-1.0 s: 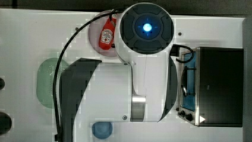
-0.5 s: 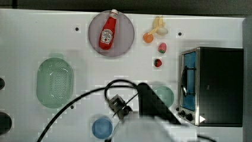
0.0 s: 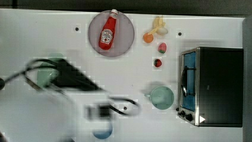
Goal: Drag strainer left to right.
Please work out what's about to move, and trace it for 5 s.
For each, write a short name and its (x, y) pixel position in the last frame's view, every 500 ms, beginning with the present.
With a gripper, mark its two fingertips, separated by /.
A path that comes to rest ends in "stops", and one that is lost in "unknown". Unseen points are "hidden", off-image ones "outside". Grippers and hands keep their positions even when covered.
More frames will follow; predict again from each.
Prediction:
green oval strainer: (55, 82) (55, 82) (55, 82) (55, 82) (57, 82) (62, 81) (70, 83) (91, 80) (116, 79) (127, 80) (138, 79)
green mug: (161, 98) (161, 98) (161, 98) (161, 98) (161, 98) (161, 98) (161, 98) (161, 98) (161, 98) (162, 98) (167, 99)
gripper: (96, 105)/(71, 85) (54, 104)/(42, 87) (41, 103)/(36, 85) (51, 93)/(49, 77) (72, 91)/(73, 75) (76, 92)/(76, 76) (84, 96)/(85, 80) (104, 92)/(104, 76) (122, 92)/(123, 76) (136, 92)/(137, 76) (147, 92)/(147, 76)

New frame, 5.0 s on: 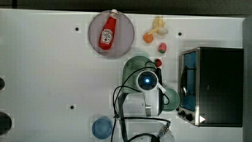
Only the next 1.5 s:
gripper: (147, 92)/(146, 77) (140, 89)/(134, 72) (132, 94)/(124, 74) (147, 110)/(133, 84)

